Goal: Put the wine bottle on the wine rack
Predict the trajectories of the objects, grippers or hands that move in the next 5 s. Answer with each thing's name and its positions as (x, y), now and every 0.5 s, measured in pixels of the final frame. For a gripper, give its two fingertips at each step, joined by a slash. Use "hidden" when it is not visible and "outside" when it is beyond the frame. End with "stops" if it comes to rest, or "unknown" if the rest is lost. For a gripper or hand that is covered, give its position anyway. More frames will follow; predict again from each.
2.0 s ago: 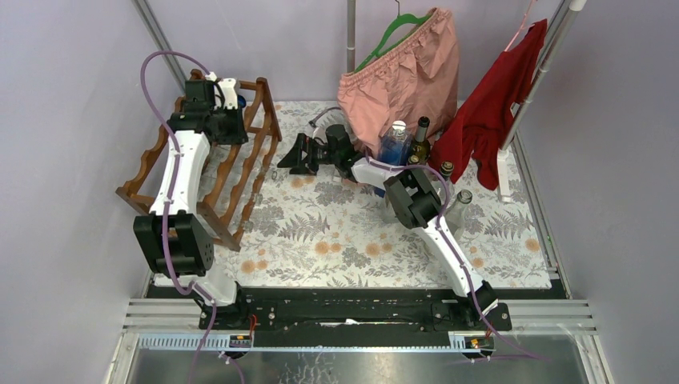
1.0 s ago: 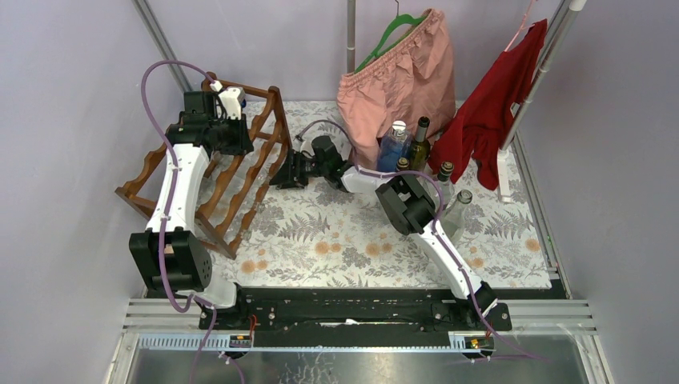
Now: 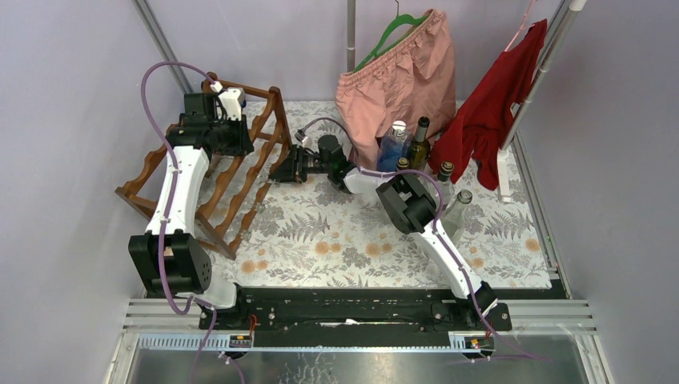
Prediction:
robot's right gripper: (269, 178)/(272, 180) (265, 176)/(268, 179) (266, 178)/(268, 182) (265, 181)/(267, 184) (260, 185)/(264, 188) (260, 185)/(265, 186) (263, 185)/(268, 184) (263, 184)/(268, 182) (263, 184)/(268, 181) (260, 186)/(271, 178) (264, 192)/(279, 179)

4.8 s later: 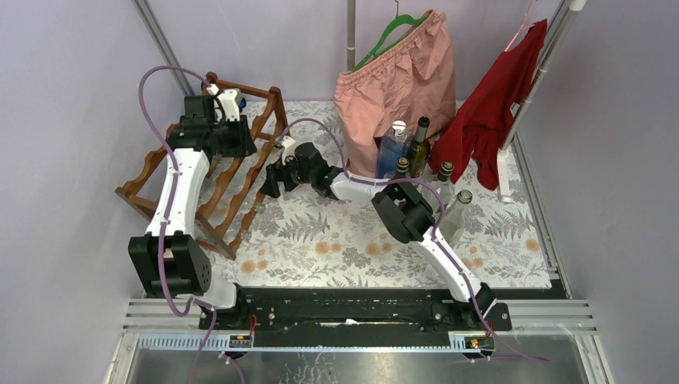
clear glass wine bottle: (447, 227) (447, 227) (447, 227) (447, 227) (447, 227) (447, 227) (447, 227) (447, 227) (442, 240) (431, 243) (398, 247)
robot's left gripper: (248, 149)/(257, 149) (240, 144)/(268, 140) (221, 113)/(252, 109) (228, 109)/(252, 107) (254, 115)/(266, 115) (283, 130)/(294, 130) (285, 139)/(297, 138) stops
robot's right gripper: (262, 191)/(276, 179) (265, 188)/(278, 172) (290, 212)/(292, 191) (336, 211)/(327, 175) (423, 165)/(444, 136) (454, 197)/(480, 179) (445, 203)/(468, 188) (452, 199)/(462, 193) (447, 213)/(454, 205) (436, 215)/(442, 207) (391, 221)/(393, 210)

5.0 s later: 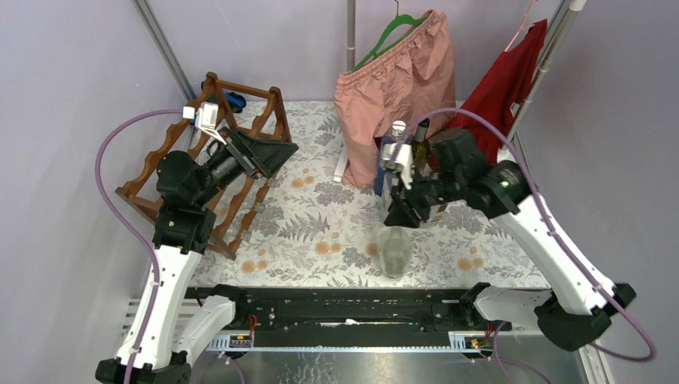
clear glass wine bottle: (396, 247) (335, 209) (323, 203) (317, 199) (317, 198) (317, 198) (317, 198) (318, 198) hidden hidden hidden
robot's left gripper: (285, 141)/(299, 144) (259, 141)/(281, 147) (243, 146)/(269, 153) (246, 152)/(272, 161) (263, 151)/(285, 156) (299, 161)/(331, 163) (303, 165)/(324, 168) (306, 166)/(325, 171) (317, 170)/(328, 177) (338, 199)/(344, 210) (334, 207)/(337, 218)
robot's right gripper: (385, 221)/(388, 210) (323, 189)/(326, 179) (296, 175)/(300, 166) (282, 168)/(293, 141) (348, 120)/(367, 96) (368, 115)/(389, 94) (369, 119)/(388, 99) (369, 120)/(388, 100) (370, 118)/(389, 98) (374, 115)/(394, 96) (376, 115)/(396, 96)

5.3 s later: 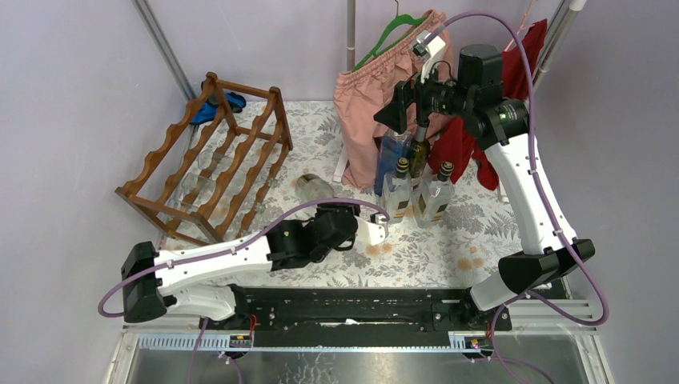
clear glass wine bottle: (319, 194) (317, 178) (304, 169) (312, 166) (316, 171) (318, 177) (324, 180) (328, 182) (330, 182) (332, 186) (329, 189)
robot's left gripper: (337, 200)/(339, 212) (333, 183)/(335, 194) (319, 172)/(321, 183) (314, 169)/(316, 179) (313, 173)/(316, 184) (308, 195)/(314, 205) (308, 213)/(315, 221) (309, 223)/(316, 231) (310, 229)/(318, 238) (323, 231)/(341, 252) (291, 158)/(327, 174)
robot's right gripper: (375, 116)/(395, 96) (375, 117)/(395, 97) (376, 117)/(395, 97) (377, 117)/(396, 98) (377, 117)/(397, 98) (376, 118)/(396, 98) (376, 118)/(395, 99) (376, 118)/(395, 99) (376, 119)/(395, 100) (376, 121)/(394, 101) (359, 145)/(375, 119)

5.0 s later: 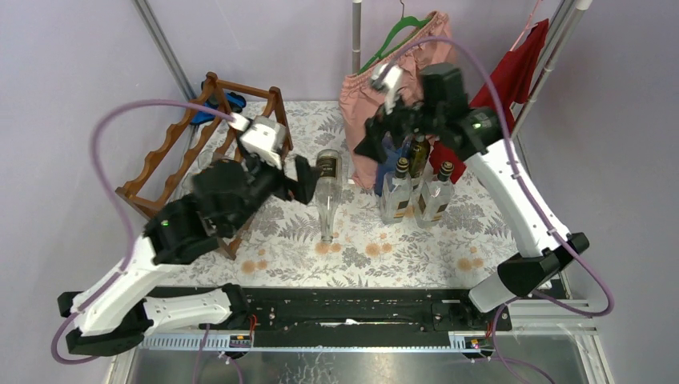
clear glass wine bottle: (329, 189) (315, 196) (304, 199) (306, 186) (307, 175) (304, 167) (303, 167) (302, 166) hidden hidden hidden
robot's left gripper: (288, 152)/(325, 168) (232, 135)/(272, 143) (230, 140)/(270, 147) (232, 136)/(273, 144) (244, 132)/(284, 136) (255, 124)/(295, 127) (258, 123)/(299, 127) stops
robot's right gripper: (355, 150)/(370, 123) (314, 201)/(332, 179) (297, 216)/(322, 207) (313, 218)/(326, 215) (320, 213)/(330, 210) (313, 196)/(321, 196) (310, 195)/(318, 197) (306, 193)/(314, 195) (305, 194)/(312, 195) (302, 192)/(310, 192) (307, 188)/(315, 184)

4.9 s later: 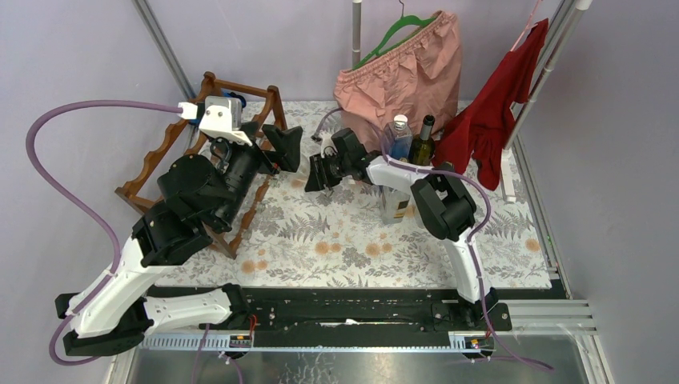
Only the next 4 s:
robot's left gripper: (262, 123)/(304, 127) (263, 123)/(305, 128) (267, 123)/(309, 128) (270, 122)/(312, 128) (265, 122)/(307, 127) (263, 125)/(305, 130) (277, 128)/(318, 136) (275, 123)/(315, 130) (269, 120)/(308, 124)
robot's right gripper: (307, 189)/(314, 186) (308, 174)/(316, 168) (297, 167)/(305, 161) (283, 151)/(299, 138) (296, 163)/(308, 143) (296, 175)/(306, 158) (294, 166)/(300, 155) stops

